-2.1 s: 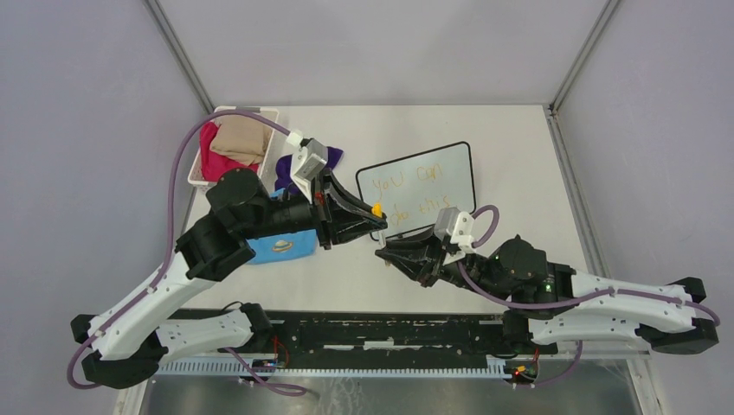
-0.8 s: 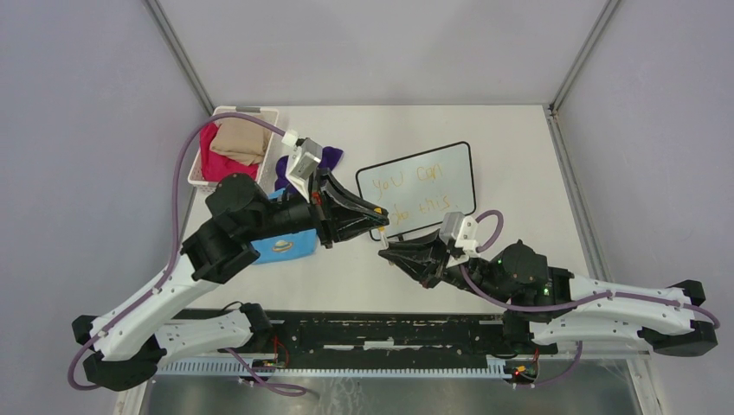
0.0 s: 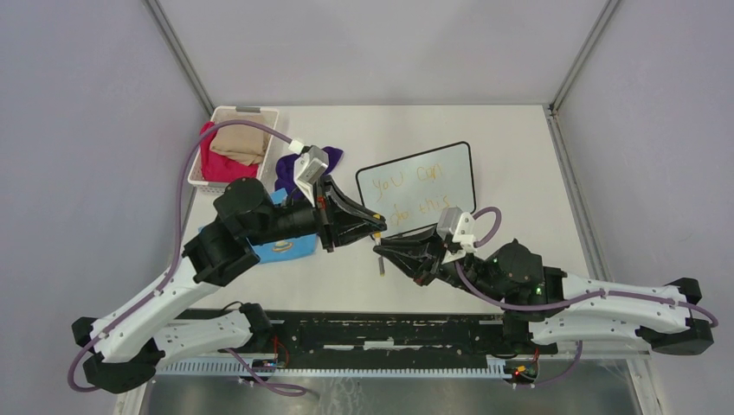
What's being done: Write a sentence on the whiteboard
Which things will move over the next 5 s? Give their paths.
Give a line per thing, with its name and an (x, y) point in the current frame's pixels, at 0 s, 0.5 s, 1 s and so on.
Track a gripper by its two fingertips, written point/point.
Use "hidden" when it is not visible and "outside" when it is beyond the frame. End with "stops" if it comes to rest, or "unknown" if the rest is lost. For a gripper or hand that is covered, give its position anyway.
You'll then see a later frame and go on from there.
white marker pen: (381, 253) (391, 247) (438, 213) hidden (503, 226) (503, 220) stops
orange marker cap: (377, 227) (385, 226) (434, 193) hidden hidden hidden hidden hidden hidden hidden hidden
robot's left gripper: (386, 221)/(387, 222) (368, 196)/(385, 219) (308, 172)/(343, 180) (309, 188)/(343, 196) stops
robot's right gripper: (374, 245)/(375, 244) (387, 238)/(387, 238) (449, 202)/(449, 202) (509, 202)/(509, 202) (511, 216)/(511, 216) (508, 214)/(508, 214) (506, 209)/(507, 209) stops

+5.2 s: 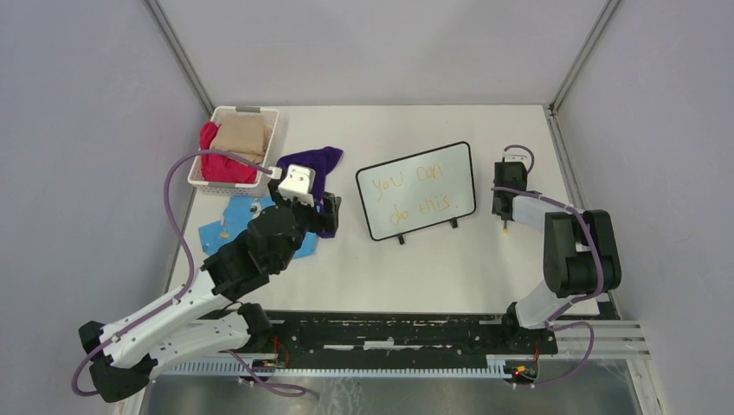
robot's left gripper: (306, 189)/(339, 197) (306, 190)/(339, 197) (304, 190)/(337, 197) (305, 190)/(338, 197) (305, 190)/(338, 198) (306, 190)/(339, 198) (301, 190)/(337, 197) (296, 187)/(332, 182) (275, 160)/(314, 151) (258, 108)/(303, 113) (296, 108)/(341, 105)
robot's right gripper: (504, 208)/(514, 210) (501, 209)/(513, 210) (502, 200)/(519, 203) (501, 207)/(519, 210) (500, 216)/(514, 221) (505, 212)/(520, 219) (494, 152)/(519, 159) (441, 161)/(480, 159) (431, 153)/(475, 150) (443, 92)/(499, 87) (411, 136)/(461, 128)

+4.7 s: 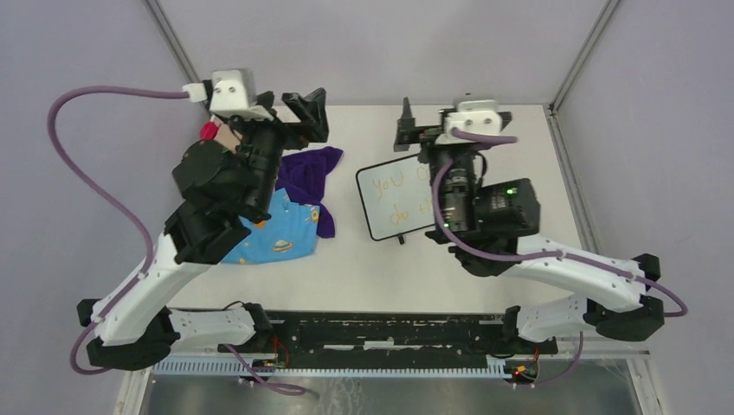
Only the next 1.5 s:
robot's left gripper: (275, 92)/(322, 89) (300, 118)/(343, 114) (288, 134)/(331, 133) (279, 112)/(322, 113)
robot's right gripper: (410, 94)/(468, 90) (449, 137)/(499, 136) (470, 166)/(517, 160) (489, 165)/(535, 160)

